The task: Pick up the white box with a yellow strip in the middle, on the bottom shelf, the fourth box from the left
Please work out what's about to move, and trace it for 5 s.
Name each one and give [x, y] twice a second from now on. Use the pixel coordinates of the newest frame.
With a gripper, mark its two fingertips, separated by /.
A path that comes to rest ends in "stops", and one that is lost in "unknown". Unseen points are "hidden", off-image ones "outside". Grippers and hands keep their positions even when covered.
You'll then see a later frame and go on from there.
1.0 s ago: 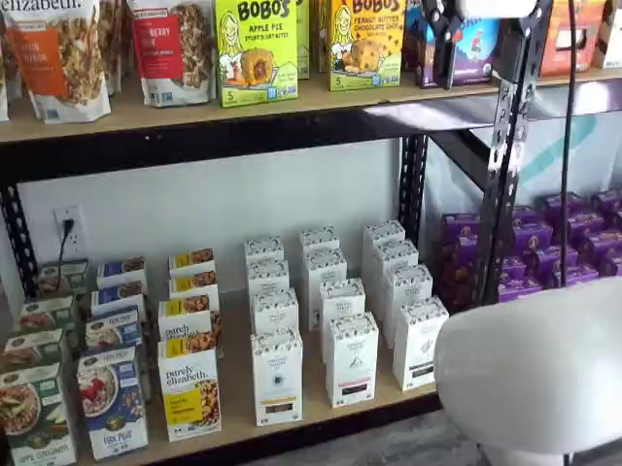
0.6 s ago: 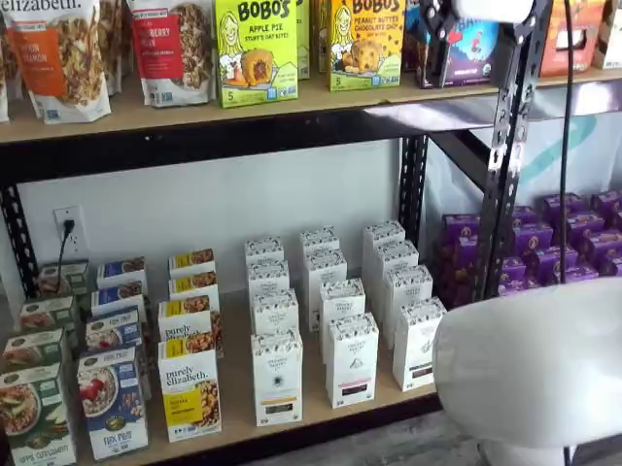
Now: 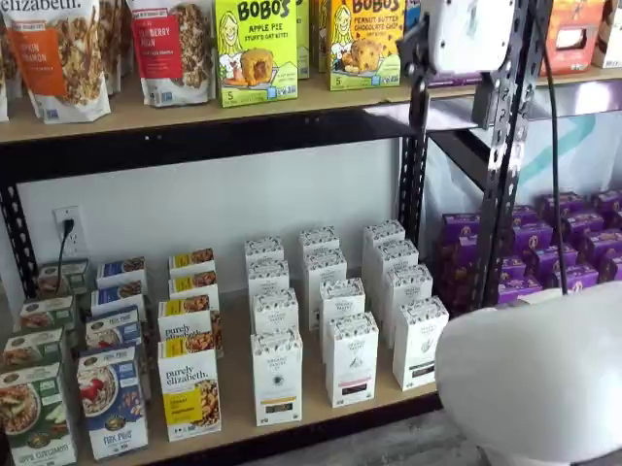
gripper: [419, 127]/[476, 124] [386, 185]/[440, 181] [360, 223]/[412, 217] [331, 250]/[382, 244] [310, 282]/[359, 274] [293, 309]/[341, 300] [279, 330]/[326, 320] [270, 345]/[315, 335] [268, 361]/[311, 351] [263, 369]/[305, 359] [258, 369]/[297, 359]

